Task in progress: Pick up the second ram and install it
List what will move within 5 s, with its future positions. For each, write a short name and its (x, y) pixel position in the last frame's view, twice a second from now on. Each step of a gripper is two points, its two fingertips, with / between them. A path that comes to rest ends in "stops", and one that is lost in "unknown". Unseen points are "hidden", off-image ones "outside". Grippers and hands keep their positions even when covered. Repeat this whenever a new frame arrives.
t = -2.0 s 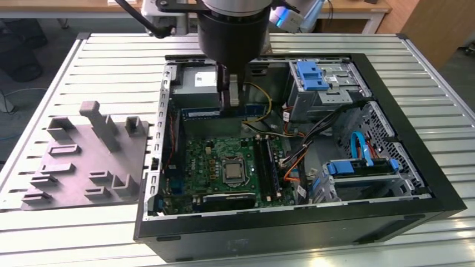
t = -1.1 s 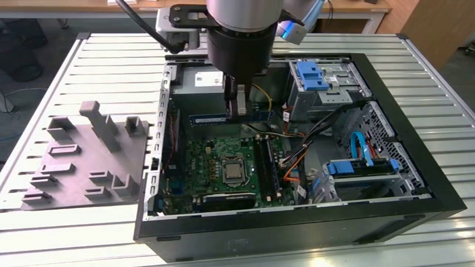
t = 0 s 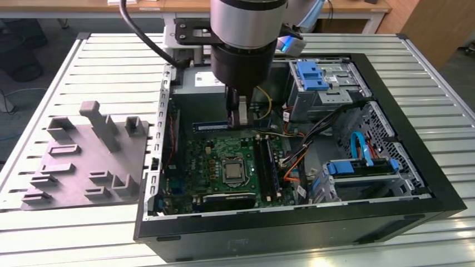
blue RAM stick: (232, 125) (233, 128) (234, 131) (235, 133) (236, 135) (237, 136) (239, 138) (240, 140) (241, 142) stops
gripper: (234, 130)/(234, 131) (235, 132)/(235, 134) (236, 134)/(236, 136) (237, 136)/(237, 138) (238, 138)/(238, 140) (239, 140)/(239, 142) (241, 142)/(241, 144) (242, 144)/(242, 145) (243, 145)/(243, 147) stops

